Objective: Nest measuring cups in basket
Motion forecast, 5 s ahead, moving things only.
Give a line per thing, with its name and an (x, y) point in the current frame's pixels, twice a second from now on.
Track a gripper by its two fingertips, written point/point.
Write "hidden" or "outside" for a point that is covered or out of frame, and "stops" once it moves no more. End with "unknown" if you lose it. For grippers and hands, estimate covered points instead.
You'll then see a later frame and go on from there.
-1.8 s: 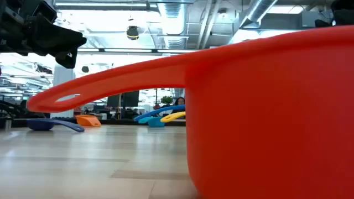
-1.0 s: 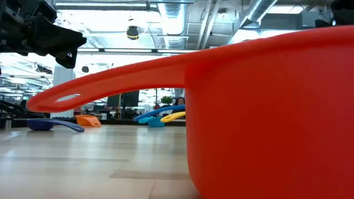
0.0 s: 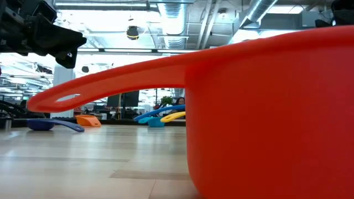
robot's left gripper: (86, 42)/(82, 40) (89, 44)/(87, 41) (89, 44)/(87, 41) (94, 47)/(93, 43) (95, 47)/(94, 43) (96, 49)/(96, 45) outside outside outside outside (272, 9)/(274, 2)
robot's right gripper: (337, 13)/(316, 23) (338, 12)/(316, 23) (337, 13)/(316, 22) (319, 16)/(304, 29) (286, 15)/(279, 26) (272, 49)/(272, 58) (275, 28)/(274, 37) outside/(271, 9) (266, 8)/(264, 18) (267, 19)/(265, 29) (270, 31)/(268, 41)

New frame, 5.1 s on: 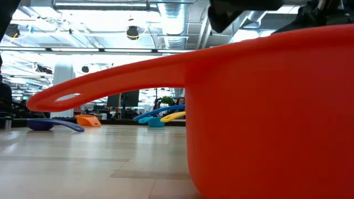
red measuring cup: (264, 109) (264, 109) (264, 109) (264, 109) (262, 110) (262, 110) (264, 110) (265, 109) (265, 109) (264, 110) (259, 104)
robot's left gripper: (283, 5)/outside outside (244, 56)/(255, 27) (215, 107)/(232, 87) (211, 124)/(231, 112) (216, 122)/(242, 107) (239, 95)/(267, 77) (233, 102)/(257, 88) (203, 103)/(231, 75) (199, 111)/(227, 90) (194, 127)/(221, 113)
robot's right gripper: (271, 35)/(269, 44) (273, 46)/(271, 55) (274, 51)/(273, 59) (276, 57)/(275, 65) (277, 58)/(275, 65) (277, 58)/(276, 66) (277, 59)/(276, 66) (279, 63)/(277, 70) stops

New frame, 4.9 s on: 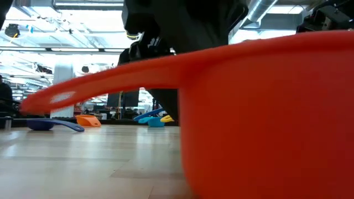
red measuring cup: (259, 111) (262, 77) (268, 26) (288, 1) (319, 6) (350, 8) (348, 17) (349, 28) (350, 40) (350, 45) (344, 44)
blue measuring cup: (207, 124) (228, 125) (238, 125) stops
robot's left gripper: (192, 128)/(221, 114) (199, 171)/(202, 170) (247, 62)/(247, 62) outside (353, 26)/(353, 26) outside outside outside outside outside outside
robot's right gripper: (278, 62)/(277, 70) (279, 63)/(277, 70) (278, 62)/(277, 70) (279, 8)/(277, 17) outside outside/(312, 10) outside/(310, 10) stops

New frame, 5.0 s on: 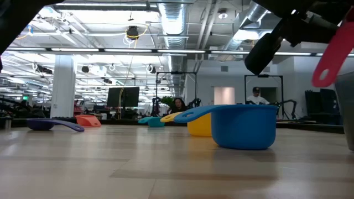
red measuring cup: (344, 44) (342, 45) (349, 59) hidden hidden hidden hidden hidden hidden hidden hidden
robot's left gripper: outside outside outside outside outside outside outside outside outside (195, 71)/(215, 66) (197, 108)/(218, 108)
robot's right gripper: outside/(309, 7) outside/(308, 7) outside/(308, 7) outside/(309, 7) outside/(309, 8) outside/(309, 8) outside/(309, 8) outside/(309, 7) outside/(311, 7) (329, 0)/(318, 13) (329, 2)/(319, 15)

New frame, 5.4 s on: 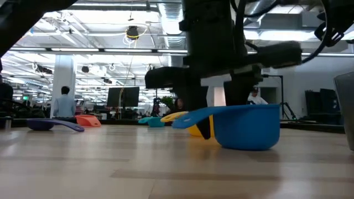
blue measuring cup: (241, 125) (240, 125) (296, 57) (335, 3) hidden hidden hidden hidden hidden hidden hidden
robot's left gripper: (207, 138)/(230, 140) (214, 137)/(224, 138) (273, 87)/(273, 87) outside outside outside outside outside outside outside outside
robot's right gripper: (329, 3)/(319, 15) (329, 3)/(319, 15) outside/(318, 11) outside outside (329, 7)/(321, 20) (323, 3)/(315, 16) stops

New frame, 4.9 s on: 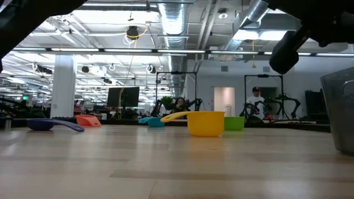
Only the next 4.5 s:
robot's left gripper: outside outside outside outside outside outside outside (274, 46)/(290, 31) (202, 92)/(204, 91) (212, 109)/(215, 107)
robot's right gripper: (322, 3)/(314, 16) (322, 3)/(314, 16) (322, 3)/(314, 16) (321, 2)/(314, 15) outside/(312, 10) outside/(313, 9) outside/(317, 9) outside outside/(293, 2) (286, 6)/(283, 17)

